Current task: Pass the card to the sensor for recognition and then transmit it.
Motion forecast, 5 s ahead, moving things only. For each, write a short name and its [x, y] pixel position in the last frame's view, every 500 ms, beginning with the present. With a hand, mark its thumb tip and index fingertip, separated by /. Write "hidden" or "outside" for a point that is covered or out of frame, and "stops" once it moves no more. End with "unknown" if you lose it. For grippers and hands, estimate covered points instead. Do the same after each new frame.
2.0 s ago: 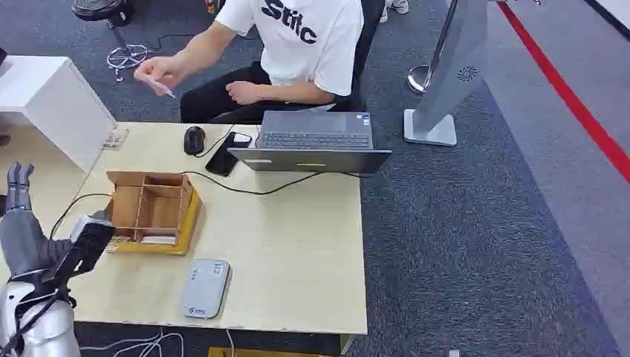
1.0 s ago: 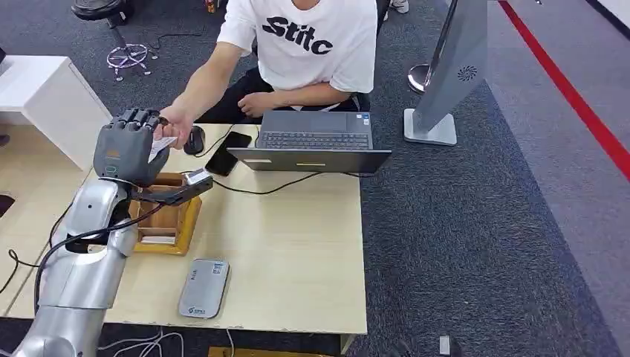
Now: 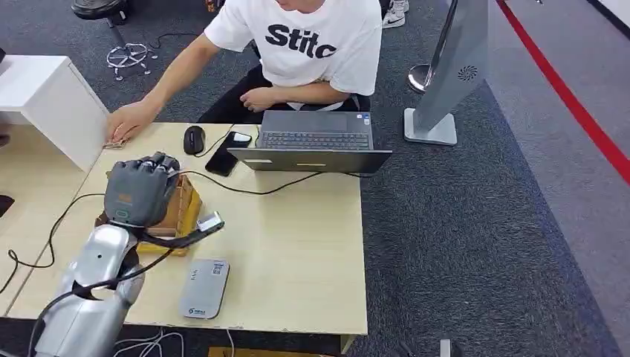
white printed card: [171, 175] [177, 260] [177, 289] [177, 292] [179, 272] [180, 226] [170, 196] [160, 166] [153, 142] stops
yellow picture card: [115, 140] [147, 198] [153, 236] [156, 244] [156, 244] hidden hidden hidden [155, 248] [154, 270] [153, 293]
left robot hand: [174, 177]/[175, 165] [184, 260]/[185, 247] [184, 287]/[185, 276] [184, 290]/[185, 279] [185, 271]/[185, 259] [181, 236]/[182, 222] [173, 241]/[176, 212] [166, 246]/[170, 203] [157, 251]/[163, 196] [144, 256]/[150, 201] [131, 261]/[137, 206]
human hand on the left: [115, 139]/[107, 137] [141, 183]/[140, 196] [142, 233]/[134, 249] [148, 178]/[133, 193] [165, 110]/[158, 120] [184, 139]/[175, 154] [176, 137]/[166, 149] [168, 136]/[158, 145] [168, 131]/[157, 137] [194, 112]/[187, 118] [221, 93]/[216, 99]
human hand on the right: [245, 94]/[240, 100] [247, 99]/[242, 106] [249, 101]/[245, 109] [249, 102]/[244, 109] [245, 101]/[240, 108] [244, 100]/[239, 107] [245, 100]/[240, 107] [245, 100]/[240, 107] [252, 99]/[247, 107] [284, 94]/[284, 105] [317, 89]/[320, 103]

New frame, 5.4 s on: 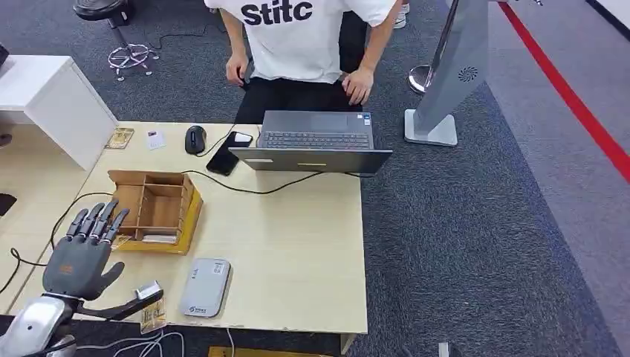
yellow picture card: [110, 243] [110, 243] [110, 243] [111, 242] [113, 240] [111, 229] [104, 203] [96, 177] [150, 146] [219, 114] [287, 82]
left robot hand: [121, 265]/[127, 210] [116, 260]/[122, 204] [111, 255]/[117, 198] [111, 251]/[116, 205] [115, 249]/[117, 220] [114, 236]/[115, 220] [107, 209]/[107, 194] [99, 181]/[99, 169] [100, 194]/[79, 171] [103, 216]/[56, 180] [105, 239]/[33, 189]
human hand on the left: [242, 78]/[239, 84] [241, 81]/[238, 88] [240, 84]/[238, 92] [222, 110]/[212, 119] [194, 150]/[171, 162] [165, 171]/[139, 186] [134, 163]/[122, 181] [103, 156]/[106, 176] [149, 135]/[151, 151] [215, 109]/[212, 120] [281, 84]/[274, 89]
human hand on the right: [344, 85]/[349, 102] [346, 82]/[350, 97] [348, 79]/[351, 92] [348, 77]/[351, 89] [346, 75]/[350, 88] [345, 74]/[349, 87] [344, 74]/[348, 88] [344, 75]/[348, 89] [331, 75]/[332, 87] [316, 76]/[313, 84] [300, 76]/[293, 82]

